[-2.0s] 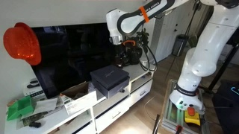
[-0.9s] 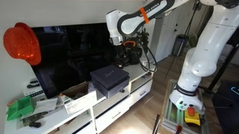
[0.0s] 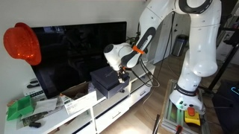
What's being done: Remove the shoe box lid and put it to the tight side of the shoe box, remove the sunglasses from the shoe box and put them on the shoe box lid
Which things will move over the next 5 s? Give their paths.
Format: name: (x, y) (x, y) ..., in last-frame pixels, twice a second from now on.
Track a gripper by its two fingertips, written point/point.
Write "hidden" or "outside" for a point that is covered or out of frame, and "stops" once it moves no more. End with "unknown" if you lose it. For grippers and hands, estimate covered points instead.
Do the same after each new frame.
dark blue shoe box lid: (110, 76) (110, 76) (110, 76) (110, 76) (110, 76) (110, 76) (109, 76) (109, 75) (109, 75) (109, 74) (109, 70)
gripper: (123, 73)/(123, 81) (120, 74)/(120, 83) (117, 76)/(117, 83) (116, 77)/(116, 85) (115, 78)/(115, 85) (114, 79)/(114, 85) (113, 79)/(113, 86) (113, 81)/(113, 84) (112, 83)/(112, 83) (111, 81)/(111, 81) (111, 71)/(111, 71)

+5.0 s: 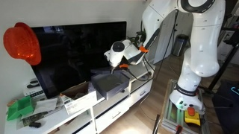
dark blue shoe box lid: (109, 70) (115, 65) (123, 61) (133, 60) (137, 64) (136, 68) (133, 70) (131, 70) (131, 70) (132, 72) (132, 74)
gripper: (111, 71)/(111, 71) (113, 61)/(113, 61) (118, 57)/(118, 57) (129, 56)/(128, 56) (133, 60)/(133, 60) (132, 63)/(132, 63) (129, 64)/(129, 64) (127, 67)/(127, 67) (126, 69)/(126, 69) (124, 69)/(124, 70) (122, 66)/(120, 70)

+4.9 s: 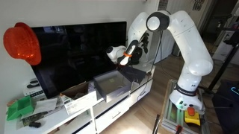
gripper: (123, 67)/(121, 70) (122, 63)/(118, 68) (122, 63)/(117, 69) (127, 73)/(120, 77) (127, 79)/(121, 83) (124, 81)/(119, 85) (122, 84)/(118, 87) (121, 84)/(118, 87) (120, 86)/(117, 90) (119, 88)/(117, 91) (119, 89)/(117, 91)

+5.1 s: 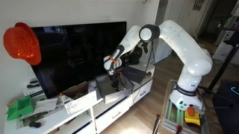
white-framed sunglasses: (120, 90) (120, 89) (118, 86) (114, 81) (110, 75) (114, 67) (119, 64) (120, 64) (126, 65) (130, 70) (130, 73)
gripper: (118, 89)/(118, 90) (118, 88)/(117, 88) (115, 85)/(115, 85) (112, 80)/(111, 80) (107, 72)/(107, 72) (110, 65)/(110, 66) (116, 62)/(116, 63) (116, 62)/(116, 63) (123, 64)/(123, 65) (129, 67)/(129, 68) (128, 70)/(128, 71)

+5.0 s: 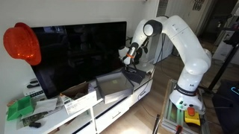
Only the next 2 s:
gripper: (128, 70)/(128, 71) (125, 65)/(124, 69) (124, 59)/(123, 64) (123, 55)/(121, 59) (119, 54)/(116, 58)

